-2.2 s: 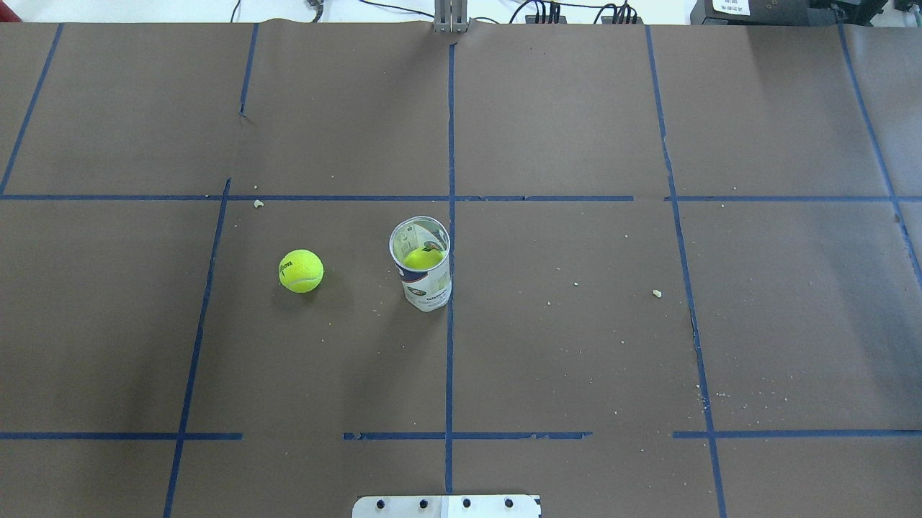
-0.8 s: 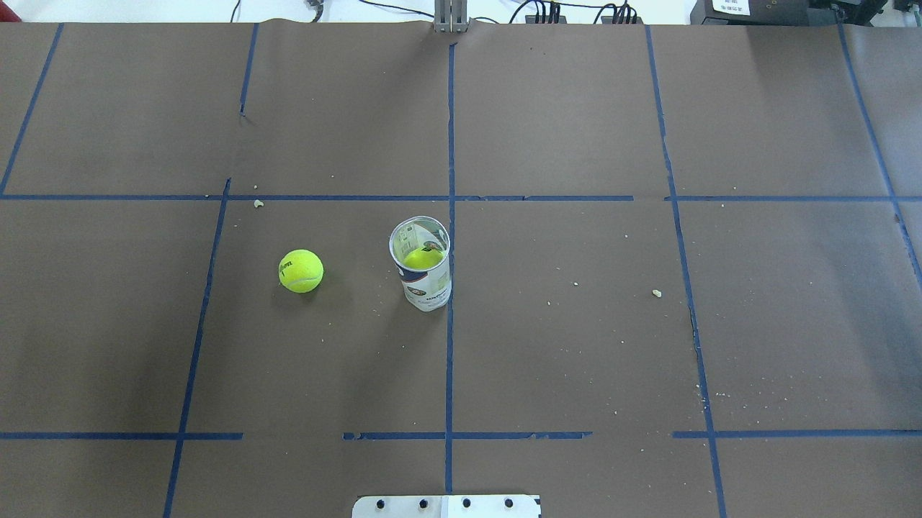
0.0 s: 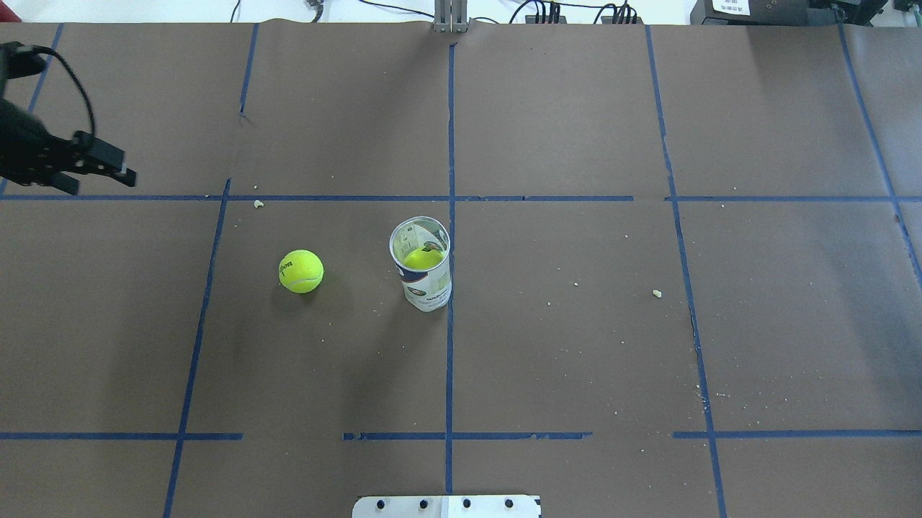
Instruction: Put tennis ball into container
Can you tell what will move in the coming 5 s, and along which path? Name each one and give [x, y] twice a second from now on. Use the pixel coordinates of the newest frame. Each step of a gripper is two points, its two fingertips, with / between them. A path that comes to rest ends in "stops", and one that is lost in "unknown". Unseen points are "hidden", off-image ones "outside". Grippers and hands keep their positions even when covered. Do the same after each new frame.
yellow tennis ball: [301, 270] [301, 270] [301, 270] [301, 270] [301, 270] [301, 270] [305, 260] [347, 243] [406, 232] stops
robot's left gripper: [79, 189]/[132, 183] [234, 248]/[287, 234] [266, 270]/[319, 256] [272, 281]/[325, 268] [278, 279]/[330, 267] [279, 277]/[326, 266] [284, 262]/[322, 253] [330, 256]/[374, 237] [391, 244]/[434, 215] stops

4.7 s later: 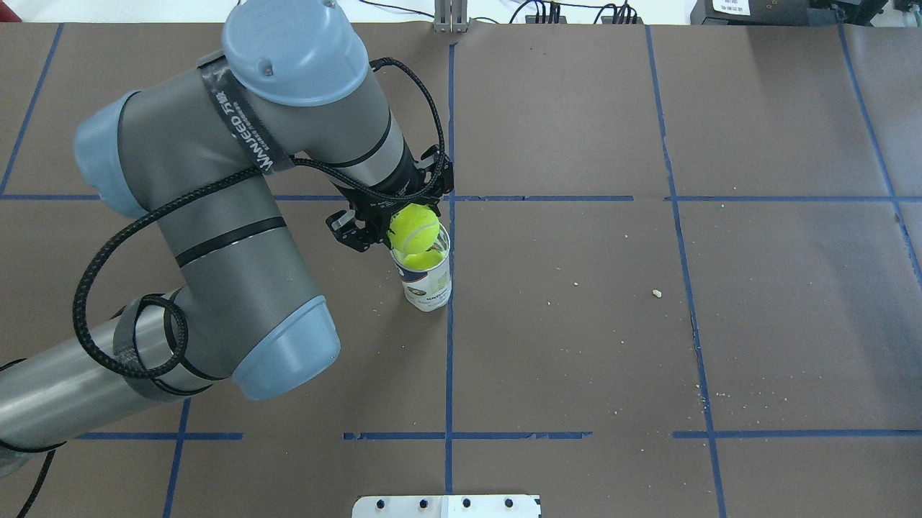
yellow tennis ball: [413, 229] [412, 230] [417, 243] [421, 250] stops
robot's left gripper: [391, 242]/[432, 215] [390, 242]/[431, 217] [388, 243]/[432, 216] [379, 245]/[438, 210] [298, 212]/[363, 193] [104, 163]/[168, 164] outside outside outside stops

